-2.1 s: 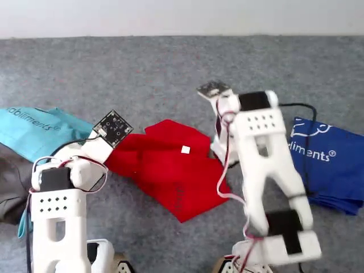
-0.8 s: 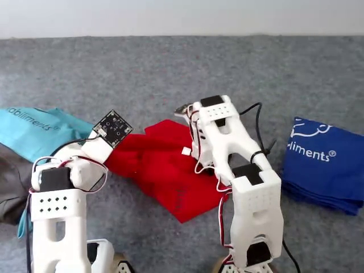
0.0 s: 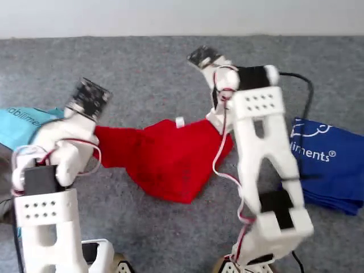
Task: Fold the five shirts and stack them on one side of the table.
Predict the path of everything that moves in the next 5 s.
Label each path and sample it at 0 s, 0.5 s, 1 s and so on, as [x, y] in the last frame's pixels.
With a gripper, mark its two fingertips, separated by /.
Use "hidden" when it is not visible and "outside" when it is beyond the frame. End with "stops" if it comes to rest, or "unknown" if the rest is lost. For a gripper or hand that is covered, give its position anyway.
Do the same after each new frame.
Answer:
red shirt: [163, 157] [138, 91] [154, 107] [168, 148] [162, 169] [172, 165] [171, 151] [169, 142] [169, 154] [168, 166] [166, 169]
left gripper: [77, 134]/[83, 137] [9, 30]/[22, 34] [20, 18]/[35, 30] [5, 78]/[20, 91] [7, 86]/[23, 101] [97, 76]/[102, 85] [95, 53]/[101, 62] [95, 44]/[101, 51] [98, 87]/[104, 92] [98, 131]/[104, 134] [90, 174]/[96, 176]
right gripper: [227, 129]/[233, 125] [263, 67]/[271, 63] [301, 56]/[314, 47] [344, 111]/[361, 105] [333, 123]/[348, 115] [275, 115]/[282, 108] [265, 94]/[270, 88] [256, 82]/[261, 76] [255, 104]/[261, 99] [255, 129]/[260, 125] [255, 163]/[260, 160]

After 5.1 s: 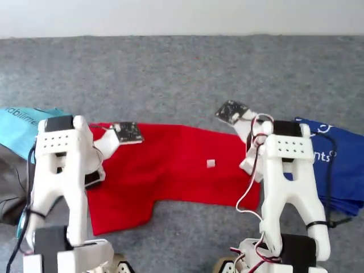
left gripper: [89, 183]/[94, 184] [87, 193]/[93, 195] [80, 194]/[89, 196] [72, 194]/[86, 198] [62, 188]/[77, 195] [52, 181]/[68, 189] [53, 181]/[68, 189] [56, 183]/[71, 190] [59, 184]/[73, 191] [61, 186]/[75, 193] [61, 186]/[75, 193]
right gripper: [255, 169]/[260, 167] [258, 174]/[263, 171] [259, 171]/[268, 168] [261, 169]/[273, 165] [250, 173]/[265, 168] [235, 177]/[251, 172] [236, 166]/[252, 160] [240, 158]/[256, 153] [244, 149]/[260, 147] [243, 143]/[260, 141] [247, 144]/[264, 143]

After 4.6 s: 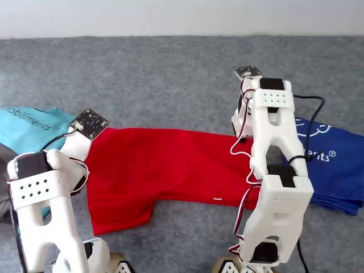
right gripper: [242, 142]/[259, 140] [248, 145]/[265, 143] [243, 151]/[257, 149] [244, 149]/[250, 148] [248, 139]/[254, 138] [251, 135]/[257, 135] [225, 149]/[233, 145] [182, 169]/[189, 162] [138, 190]/[146, 178] [138, 192]/[146, 179] [131, 200]/[139, 188]

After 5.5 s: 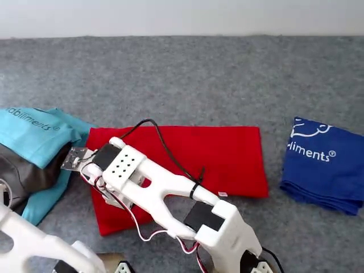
right gripper: [128, 209]/[136, 196] [123, 213]/[131, 200] [118, 217]/[125, 205] [123, 220]/[128, 211] [128, 223]/[131, 218] [130, 201]/[133, 196] [136, 174]/[140, 169] [143, 153]/[147, 149] [141, 158]/[147, 152] [138, 170]/[145, 161] [135, 178]/[144, 168]

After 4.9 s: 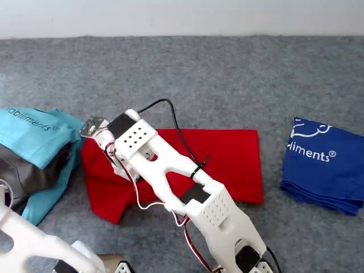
right gripper: [135, 180]/[144, 169] [134, 173]/[143, 163] [133, 167]/[142, 157] [133, 161]/[141, 151] [134, 155]/[141, 148] [136, 149]/[142, 144] [139, 143]/[144, 138] [141, 137]/[146, 133] [142, 138]/[147, 133] [143, 158]/[150, 152] [139, 174]/[147, 166]

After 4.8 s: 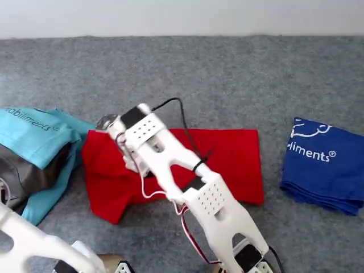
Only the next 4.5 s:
right gripper: [145, 176]/[153, 168] [130, 171]/[139, 161] [120, 169]/[128, 158] [116, 176]/[124, 165] [117, 196]/[125, 185] [123, 213]/[130, 201] [122, 215]/[128, 205] [117, 210]/[121, 204] [117, 199]/[121, 194] [132, 167]/[137, 162]

